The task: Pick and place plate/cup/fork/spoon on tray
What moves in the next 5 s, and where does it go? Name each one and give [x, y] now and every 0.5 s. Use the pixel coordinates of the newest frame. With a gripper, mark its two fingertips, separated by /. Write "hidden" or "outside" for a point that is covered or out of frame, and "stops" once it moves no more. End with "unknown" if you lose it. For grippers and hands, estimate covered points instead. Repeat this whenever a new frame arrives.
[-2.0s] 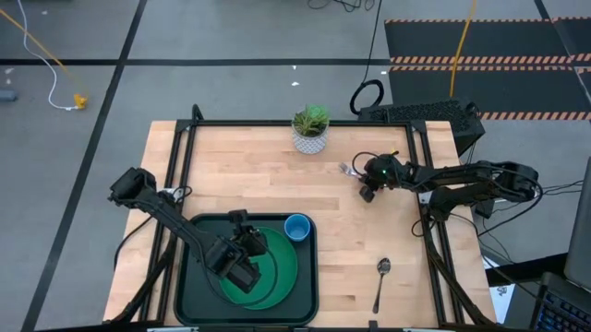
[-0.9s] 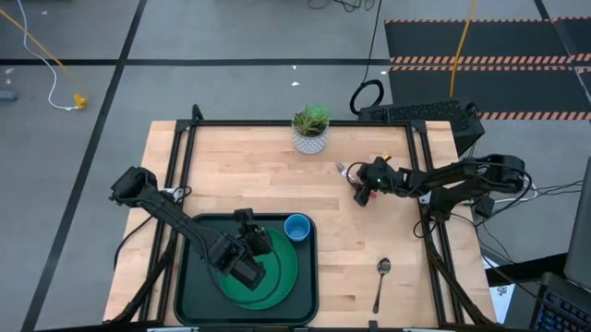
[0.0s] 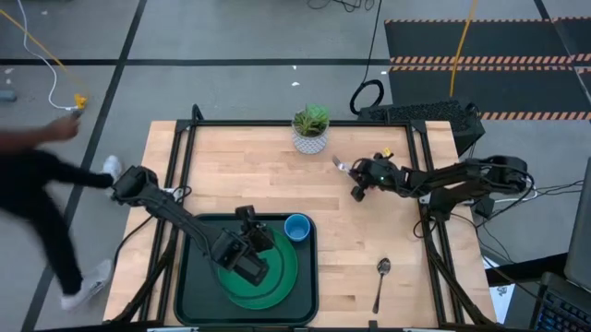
fork with pink handle: [352, 173] [346, 169] [349, 170] [352, 180] [337, 208] [334, 211] [334, 214] [332, 218] [324, 230] [310, 244] [301, 252]
robot's left gripper: [267, 225]/[268, 229] [271, 214]/[273, 220] [288, 206]/[297, 222] [309, 208]/[318, 226] [333, 204]/[344, 222] [338, 203]/[348, 222] [343, 211]/[345, 216] [337, 213]/[339, 218] [331, 222]/[332, 224] [305, 239]/[305, 241] [301, 251]/[301, 253]
robot's right gripper: [348, 171]/[349, 170] [340, 165]/[341, 164] [343, 169]/[343, 168] [350, 184]/[350, 182] [336, 209]/[336, 206] [333, 211]/[333, 208] [333, 212]/[333, 209] [332, 214]/[332, 208] [334, 221]/[333, 210] [331, 226]/[328, 210] [318, 244]/[313, 227]

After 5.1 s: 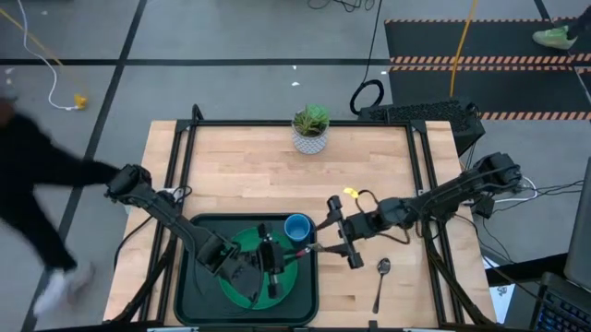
fork with pink handle: [301, 253] [304, 250] [305, 247] [310, 226] [316, 210] [323, 199] [325, 196] [327, 192] stops
robot's left gripper: [301, 251]/[302, 253] [303, 249]/[303, 251] [302, 248]/[302, 250] [299, 233]/[304, 247] [296, 194]/[311, 214] [307, 187]/[319, 201] [307, 182]/[322, 195] [314, 181]/[323, 189] [317, 182]/[327, 193] [319, 185]/[324, 190] [320, 183]/[329, 194]
robot's right gripper: [314, 249]/[309, 231] [304, 252]/[299, 234] [303, 246]/[301, 240] [301, 231]/[301, 230] [316, 200]/[317, 198] [319, 193]/[320, 192] [319, 191]/[319, 190] [321, 187]/[322, 186] stops

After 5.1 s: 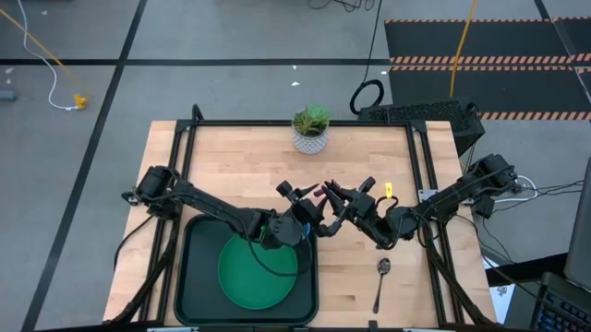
fork with pink handle: [328, 191] [328, 192] [326, 195] [323, 199] [314, 205] [292, 220] [263, 243] [233, 259] [202, 275] [210, 266] [214, 263]
robot's left gripper: [319, 183]/[328, 194] [322, 186]/[325, 190] [322, 188]/[325, 192] [320, 191]/[323, 196] [311, 199]/[314, 204] [291, 225]/[294, 230] [259, 261]/[263, 265] [211, 289]/[216, 291] [196, 295]/[201, 296] [206, 287]/[212, 288] [208, 281]/[214, 282]
robot's right gripper: [323, 184]/[324, 183] [322, 185]/[323, 184] [321, 187]/[324, 183] [320, 193]/[328, 184] [329, 202]/[341, 185] [344, 221]/[354, 201] [353, 220]/[364, 203] [357, 224]/[368, 206] stops

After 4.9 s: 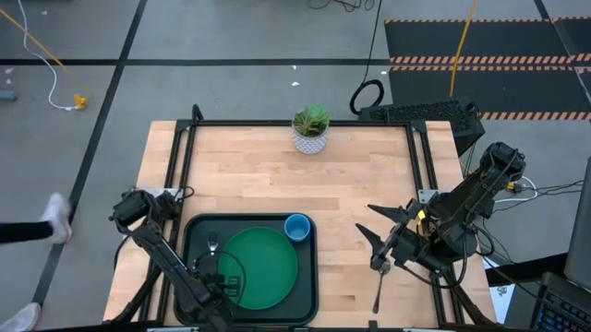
robot's left gripper: [208, 281]/[213, 281] [212, 287]/[217, 287] [213, 287]/[219, 287] [215, 287]/[221, 288] [212, 287]/[222, 287] [213, 287]/[223, 289] [193, 261]/[199, 262] [196, 242]/[198, 242] [199, 239]/[199, 239] [207, 243]/[207, 243] [211, 241]/[211, 242]

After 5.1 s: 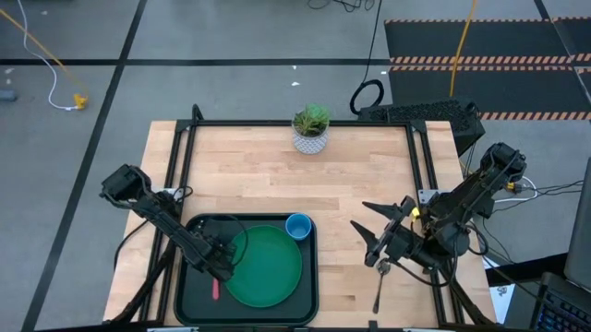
robot's left gripper: [211, 241]/[212, 242] [210, 237]/[211, 238] [232, 232]/[233, 232] [251, 256]/[251, 257] [259, 265]/[259, 266] stops
robot's right gripper: [351, 221]/[362, 204] [351, 221]/[363, 203] [367, 249]/[374, 234] [351, 286]/[359, 267] [328, 307]/[334, 281] [311, 291]/[317, 274] [374, 279]/[388, 270] [376, 283]/[391, 276] [379, 283]/[393, 277] [378, 282]/[388, 279] [380, 279]/[381, 278]

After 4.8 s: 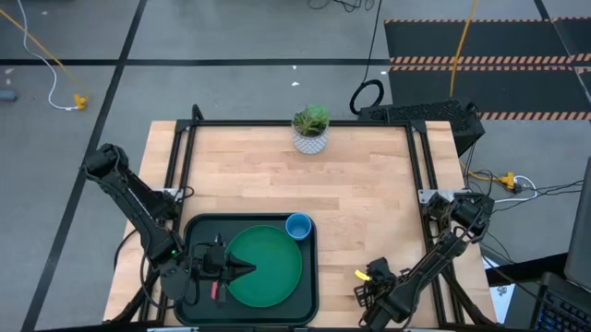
metal spoon: hidden [375, 279] [369, 272] [356, 267] [337, 256] [317, 246] [305, 242] [293, 237] [286, 237] [285, 244] [284, 252]
robot's left gripper: [256, 268]/[256, 269] [256, 268]/[256, 269] [256, 268]/[256, 269] [257, 267]/[257, 268] [263, 267]/[263, 271] [280, 262]/[282, 280] [287, 248]/[292, 267] [289, 242]/[295, 259] [293, 237]/[298, 252] [295, 243]/[295, 244] [290, 251]/[290, 252]
robot's right gripper: [380, 280]/[383, 279] [379, 277]/[379, 277] [371, 271]/[371, 271] [357, 267]/[357, 267] [335, 256]/[335, 256] [315, 240]/[315, 240] [302, 238]/[302, 238] [288, 235]/[288, 235] [285, 231]/[285, 231] [285, 232]/[285, 232] [287, 246]/[289, 241]

